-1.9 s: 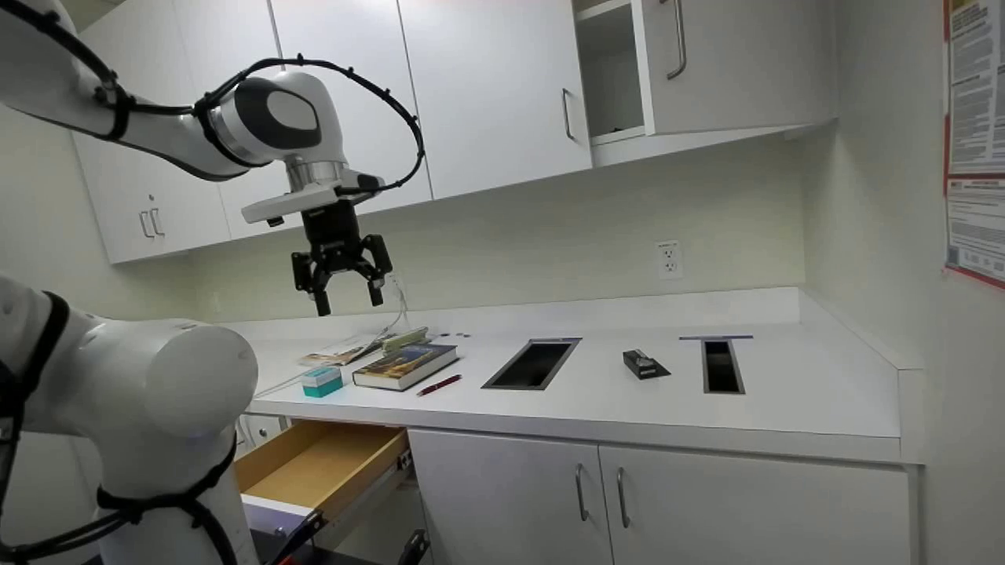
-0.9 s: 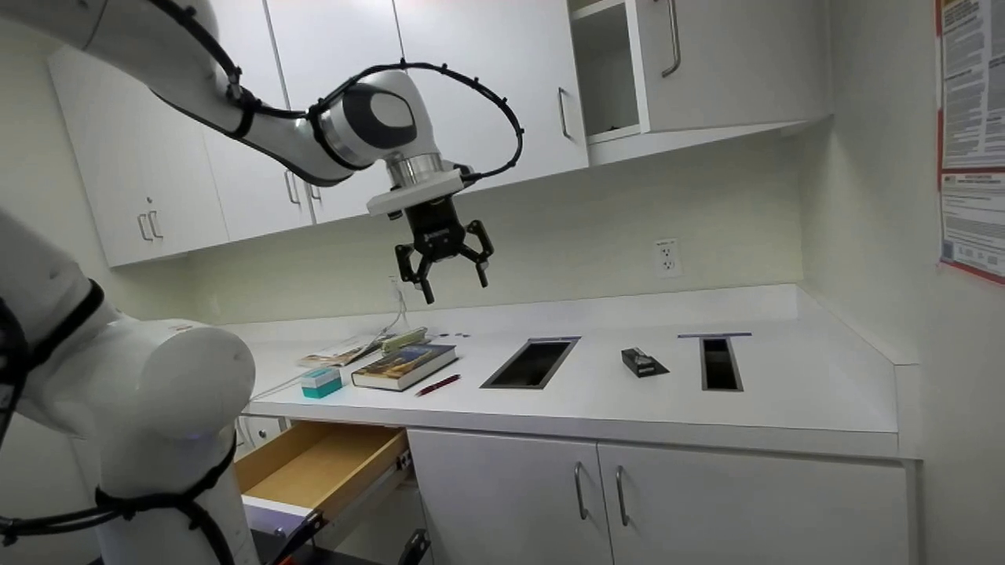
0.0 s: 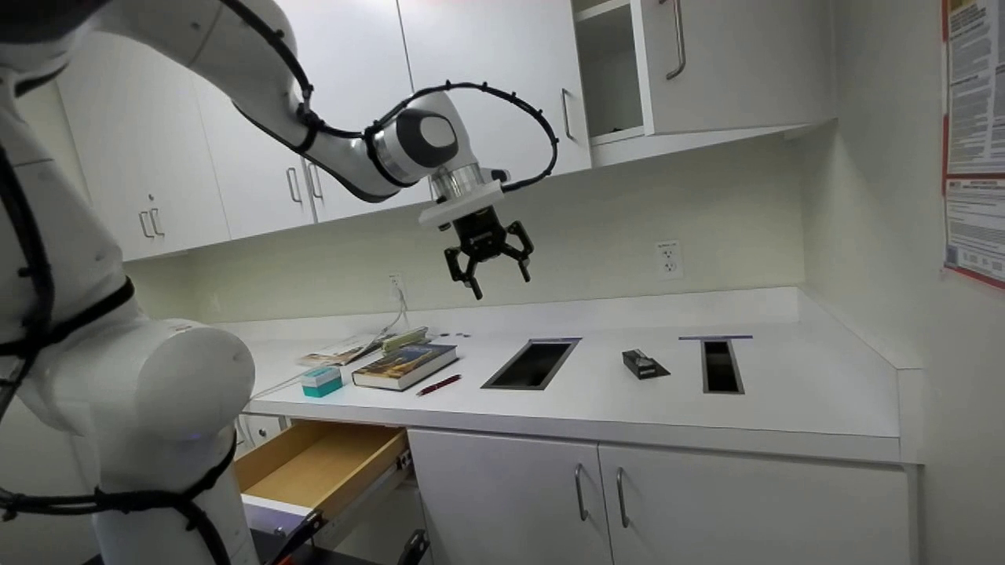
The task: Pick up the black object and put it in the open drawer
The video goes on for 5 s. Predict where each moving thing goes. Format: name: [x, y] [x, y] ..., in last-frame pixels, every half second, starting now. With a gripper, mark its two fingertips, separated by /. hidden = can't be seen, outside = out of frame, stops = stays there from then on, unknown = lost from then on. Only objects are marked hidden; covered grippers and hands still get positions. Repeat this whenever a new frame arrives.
gripper: [526, 280]/[482, 297] [587, 295]/[545, 309] [601, 300]/[560, 313] [611, 310]/[571, 317] [639, 320]/[600, 328] [647, 327]/[609, 335] [655, 329]/[620, 344] [661, 341]/[628, 356] [660, 350]/[628, 364] [647, 361]/[631, 367] [642, 354]/[628, 362]

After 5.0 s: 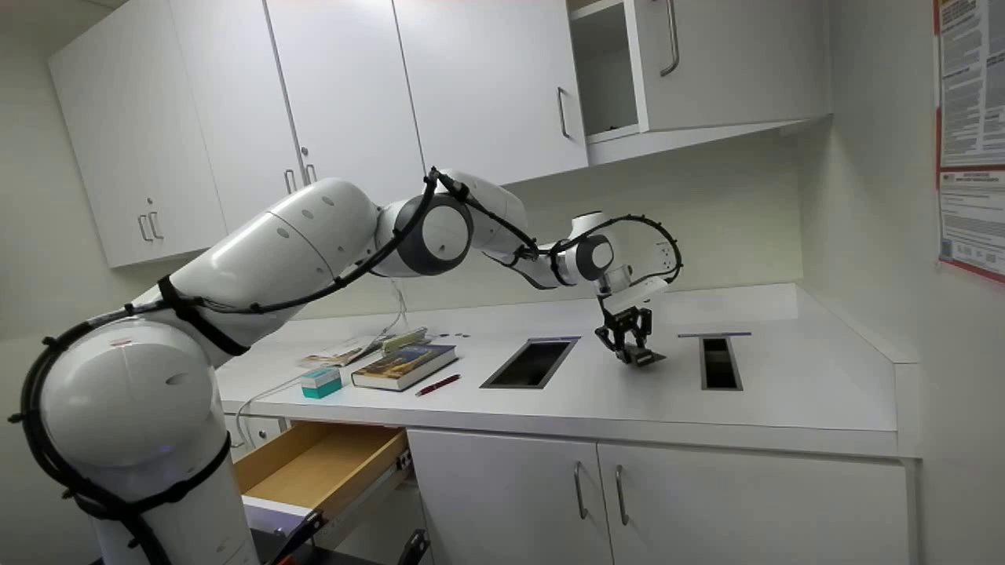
black stapler: [639, 355] [597, 352] [571, 352] [522, 355] [454, 347] [411, 339] [387, 343] [346, 360] [303, 392] [297, 419] [305, 437]
gripper: [642, 354]/[628, 362] [597, 352]/[584, 359] [592, 354]/[579, 361] [526, 357]/[517, 365] [460, 347]/[454, 356] [397, 336]/[394, 345] [382, 340]/[380, 349] [352, 357]/[346, 366] [304, 390]/[292, 399] [301, 417]/[286, 428] [317, 436]/[303, 448]

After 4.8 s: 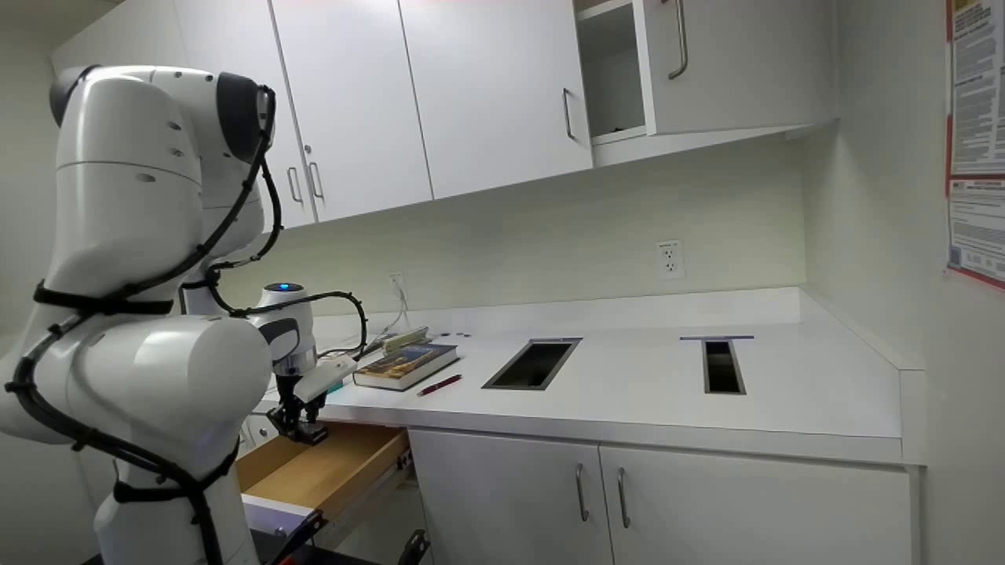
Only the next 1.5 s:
black stapler: [303, 432] [307, 445] [310, 458] [312, 466]
gripper: [313, 428]/[298, 439] [318, 446]/[304, 458] [322, 458]/[309, 471] [315, 466]/[302, 478]

